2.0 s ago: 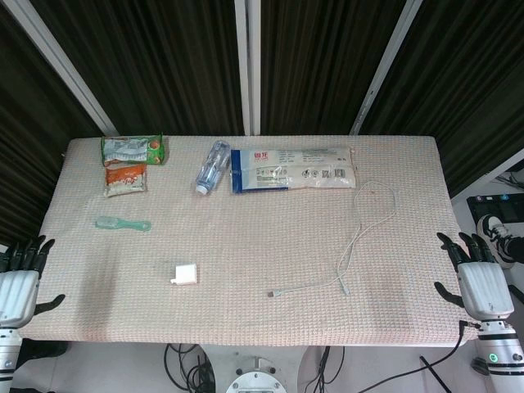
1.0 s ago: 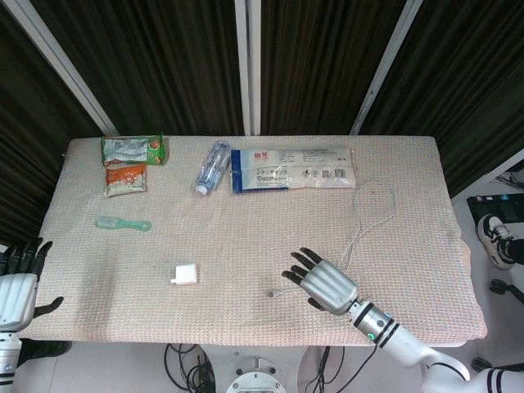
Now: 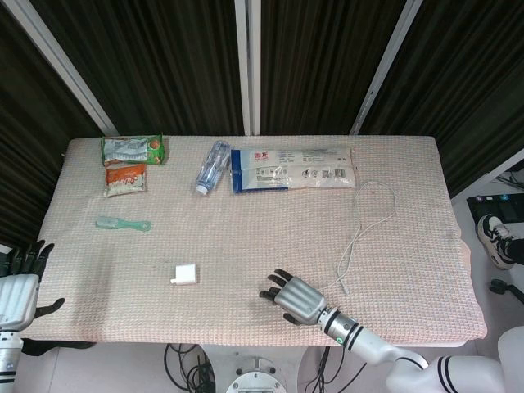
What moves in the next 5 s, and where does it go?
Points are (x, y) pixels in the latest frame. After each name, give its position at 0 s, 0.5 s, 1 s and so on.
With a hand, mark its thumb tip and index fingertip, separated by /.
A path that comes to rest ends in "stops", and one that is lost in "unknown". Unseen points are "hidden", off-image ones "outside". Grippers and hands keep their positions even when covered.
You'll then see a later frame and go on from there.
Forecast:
white USB cable: (355, 242) (355, 243) (355, 243) (355, 243) (355, 243) (355, 243) (355, 243) (355, 243) (356, 239) (359, 233) (360, 228)
left robot hand: (64, 300)/(53, 244) (68, 297)/(59, 243) (69, 298)/(61, 243) (70, 299)/(62, 244) (70, 299)/(62, 245) (69, 300)/(62, 245) (69, 300)/(62, 246) (69, 300)/(62, 246) (85, 287)/(86, 233) (133, 276)/(149, 230) (166, 287)/(182, 246)
right robot hand: (284, 315)/(260, 295) (293, 310)/(273, 291) (289, 308)/(277, 294) (287, 308)/(276, 296) (287, 308)/(277, 297) (285, 308)/(275, 297) (285, 308)/(275, 297) (286, 307)/(276, 297) (292, 288)/(285, 281) (305, 259)/(300, 251) (312, 242)/(306, 234)

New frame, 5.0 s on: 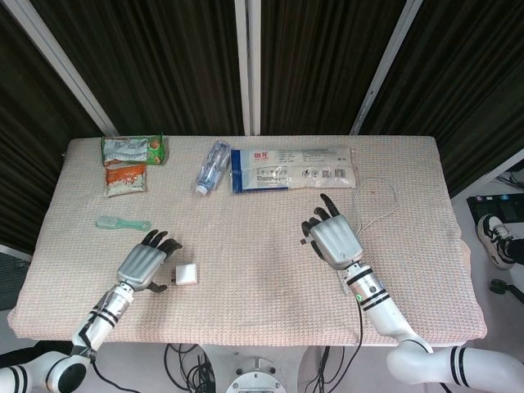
white USB charger: (185, 274) (185, 274) (187, 270) (187, 270) (187, 264) (186, 244) (192, 224) (201, 216) (206, 214) stops
white USB cable: (360, 228) (360, 228) (360, 228) (360, 228) (360, 229) (352, 228) (336, 223) (324, 218) (321, 217) stops
left robot hand: (166, 287)/(182, 246) (181, 286)/(193, 245) (183, 282)/(192, 251) (185, 281)/(193, 256) (187, 275)/(193, 253) (188, 256)/(191, 232) (195, 236)/(197, 212) (205, 228)/(205, 204) (210, 226)/(209, 202) stops
right robot hand: (312, 242)/(306, 234) (316, 242)/(310, 235) (318, 244)/(312, 237) (318, 245)/(312, 238) (315, 246)/(309, 239) (295, 242)/(289, 234) (263, 230)/(258, 222) (242, 221)/(237, 213) (238, 216)/(233, 208) (233, 215)/(228, 207) (232, 215)/(227, 207)

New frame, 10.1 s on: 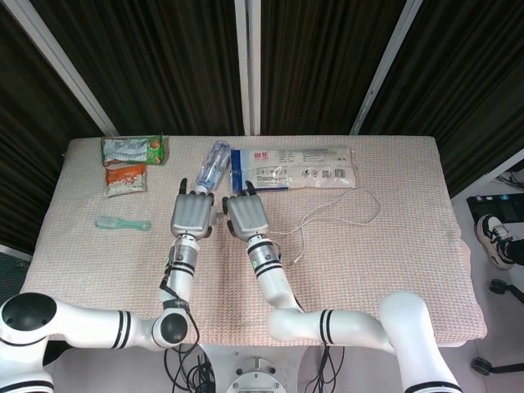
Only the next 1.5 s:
white USB charger: (207, 216) (196, 223) (191, 233) (193, 235)
white USB cable: (314, 218) (307, 220) (303, 223) (304, 223)
left robot hand: (210, 228)/(212, 204) (200, 234)/(200, 207) (165, 236)/(162, 200) (124, 226)/(117, 187)
right robot hand: (228, 221)/(225, 213) (261, 225)/(253, 184) (318, 223)/(312, 180) (359, 223)/(356, 180)

